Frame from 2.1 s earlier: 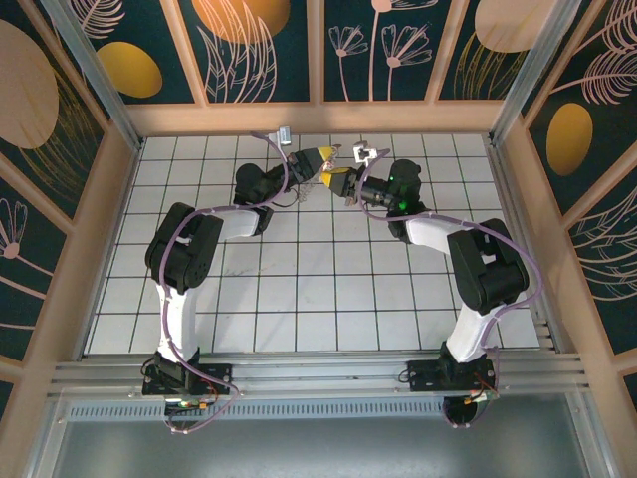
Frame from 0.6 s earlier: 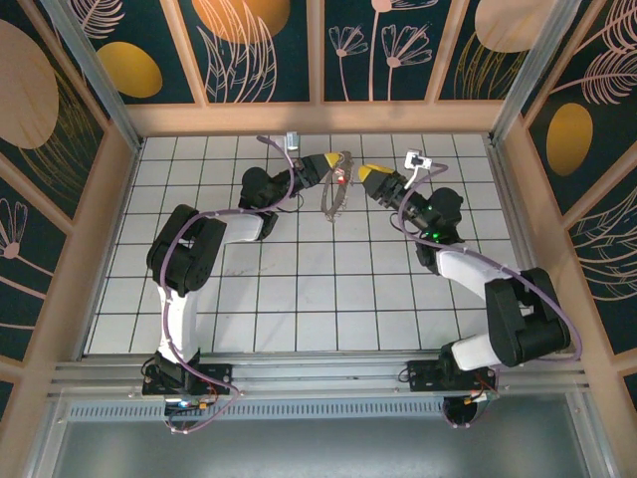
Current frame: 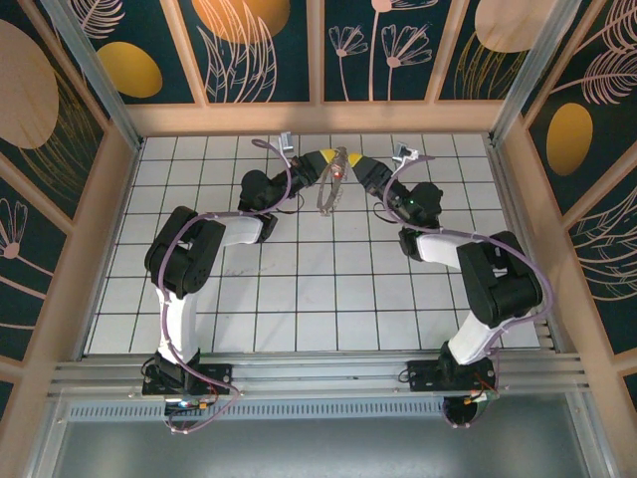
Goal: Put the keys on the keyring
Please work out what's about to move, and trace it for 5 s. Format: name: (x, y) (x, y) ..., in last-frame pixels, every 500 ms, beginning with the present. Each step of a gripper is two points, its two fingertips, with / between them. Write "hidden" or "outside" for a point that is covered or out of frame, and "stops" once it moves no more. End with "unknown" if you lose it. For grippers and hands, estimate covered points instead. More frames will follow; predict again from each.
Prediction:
robot's right gripper: (352, 155)/(354, 157) (344, 155)/(345, 156) (340, 157)/(341, 158) (339, 155)/(339, 155) (347, 157)/(348, 158) (343, 155)/(344, 157) (339, 153)/(340, 154) (345, 158)/(346, 160) (340, 152)/(342, 153) (340, 152)/(342, 153) (347, 158)/(351, 161)

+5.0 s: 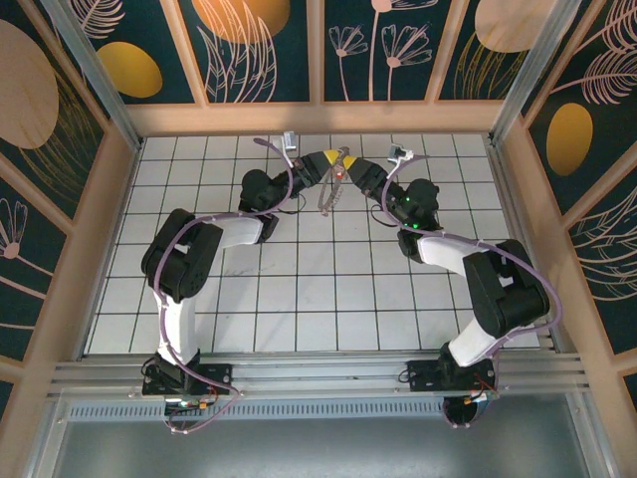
large metal keyring holder: (332, 183) (335, 187) (335, 187) (335, 187) (332, 186) (335, 184) (345, 180) (346, 167) (341, 162) (336, 160) (325, 168)
key with red tag: (338, 174) (343, 177) (343, 177) (342, 179) (339, 178) (342, 175) (352, 169) (354, 154) (348, 150) (342, 149) (335, 154)
robot's left gripper: (337, 153)/(337, 153) (340, 157)/(340, 157) (339, 156)/(339, 156) (340, 157)/(340, 157) (340, 157)/(340, 157) (338, 155)/(338, 155) (339, 155)/(341, 154) (322, 144)/(327, 143) (314, 129)/(323, 131) (324, 137)/(330, 139) (326, 140)/(331, 142)
robot's right gripper: (347, 158)/(351, 161) (343, 155)/(346, 157) (342, 156)/(344, 157) (344, 159)/(345, 160) (345, 161)/(346, 161) (345, 158)/(345, 158) (357, 153)/(357, 153) (356, 136)/(356, 136) (353, 127)/(353, 127) (344, 132)/(344, 132) (334, 136)/(334, 136)

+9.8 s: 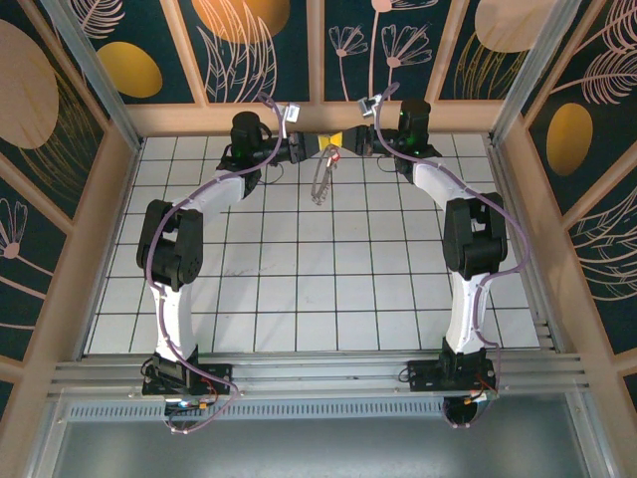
large metal keyring holder: (324, 174) (335, 176) (331, 178) (333, 180) (344, 186) (339, 185) (334, 185) (333, 184) (336, 184) stops
key with red tag: (335, 157) (341, 160) (339, 165) (342, 168) (349, 171) (346, 168) (343, 169) stops
robot's left gripper: (328, 141)/(328, 141) (333, 141)/(333, 141) (332, 144)/(332, 144) (333, 149)/(333, 149) (341, 155)/(341, 155) stops
robot's right gripper: (332, 140)/(332, 140) (340, 141)/(342, 142) (364, 151)/(367, 152) (347, 180)/(353, 178) (343, 176)/(349, 170) (342, 176)/(342, 176) (334, 180)/(334, 180) (334, 180)/(334, 180) (343, 184)/(348, 179) (360, 163)/(365, 159) (350, 152)/(352, 150)

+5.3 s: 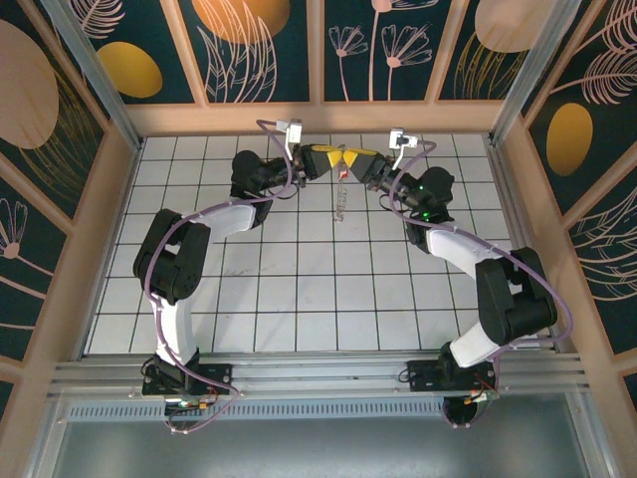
robot's left gripper: (341, 153)/(341, 153) (341, 153)/(341, 153) (341, 153)/(341, 153) (341, 153)/(341, 153) (341, 154)/(341, 154) (340, 149)/(342, 156) (337, 135)/(342, 147) (342, 150)/(344, 159) (344, 155)/(346, 162) (349, 159)/(350, 163) (349, 160)/(349, 160)

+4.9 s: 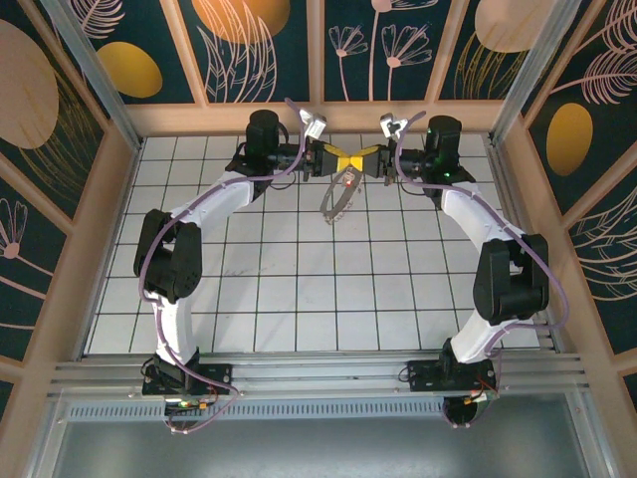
large metal keyring holder: (340, 193) (348, 192) (346, 191) (344, 188) (356, 192) (350, 190) (351, 186) stops
robot's left gripper: (349, 160)/(349, 161) (349, 160)/(349, 161) (349, 159)/(349, 159) (347, 155)/(347, 155) (352, 158)/(352, 158) (354, 157)/(354, 157) (353, 154)/(353, 154) (353, 153)/(353, 153) (352, 152)/(352, 152) (349, 149)/(349, 149) (348, 147)/(348, 147)
robot's right gripper: (352, 159)/(352, 159) (352, 159)/(352, 158) (352, 157)/(352, 156) (350, 152)/(350, 152) (355, 148)/(358, 143) (370, 159)/(375, 155) (362, 179)/(366, 174) (353, 177)/(356, 173) (357, 174)/(360, 170) (378, 151)/(381, 149) (362, 148)/(364, 147)

